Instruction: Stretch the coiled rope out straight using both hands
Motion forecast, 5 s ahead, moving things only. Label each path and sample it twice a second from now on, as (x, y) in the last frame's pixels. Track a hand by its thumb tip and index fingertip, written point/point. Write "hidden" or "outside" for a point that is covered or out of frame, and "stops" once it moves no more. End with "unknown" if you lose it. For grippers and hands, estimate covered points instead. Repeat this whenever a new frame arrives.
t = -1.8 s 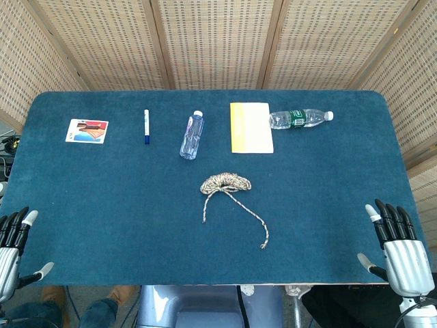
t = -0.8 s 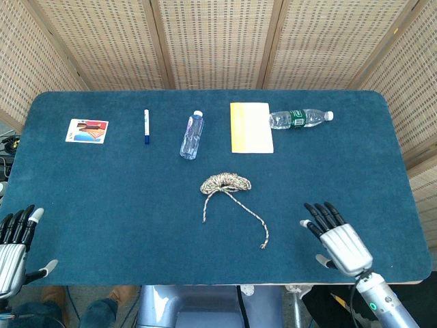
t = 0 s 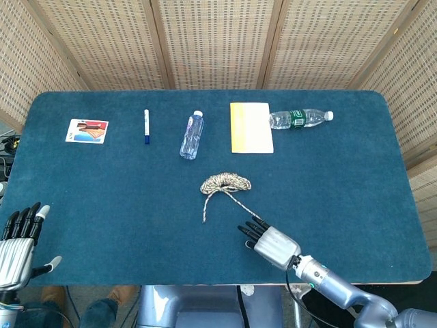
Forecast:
left robot hand: (60, 258)/(48, 206) (61, 258)/(50, 207) (62, 258)/(51, 208) (63, 259)/(52, 208) (63, 259)/(53, 208) (63, 259)/(53, 208) (62, 258)/(52, 208) (62, 258)/(51, 207) (62, 258)/(52, 208) (63, 258)/(52, 208) (72, 249)/(64, 198)
right robot hand: (254, 248)/(246, 244) (255, 249)/(247, 246) (265, 243)/(260, 238) (272, 237)/(268, 229) (276, 224)/(271, 215) (275, 219)/(268, 206) (266, 218)/(262, 204) (265, 217)/(261, 204) (266, 217)/(264, 206) stops

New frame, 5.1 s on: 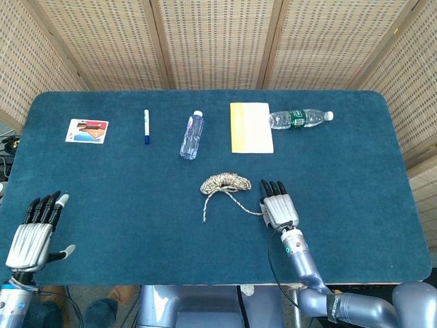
left robot hand: (74, 247)/(67, 196) (128, 223)/(141, 197) (163, 219)/(181, 202) (201, 216)/(209, 209) (208, 218)/(217, 213) (212, 219)/(220, 216) (212, 220)/(219, 217) stops

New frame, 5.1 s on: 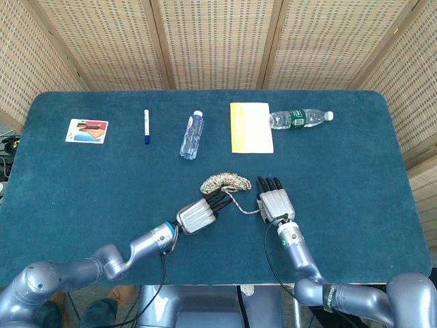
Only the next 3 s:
coiled beige rope: (229, 187) (229, 186) (222, 191) (217, 190) (213, 191) stops
left robot hand: (212, 217)/(216, 215) (207, 213)/(211, 210) (184, 198)/(187, 195) (144, 180)/(148, 176) (119, 175)/(122, 170) (111, 189)/(128, 159) (65, 215)/(55, 166)
right robot hand: (262, 210)/(259, 204) (263, 210)/(260, 204) (268, 207)/(266, 201) (283, 198)/(281, 192) (305, 192)/(303, 185) (300, 203)/(294, 165) (310, 206)/(301, 165)

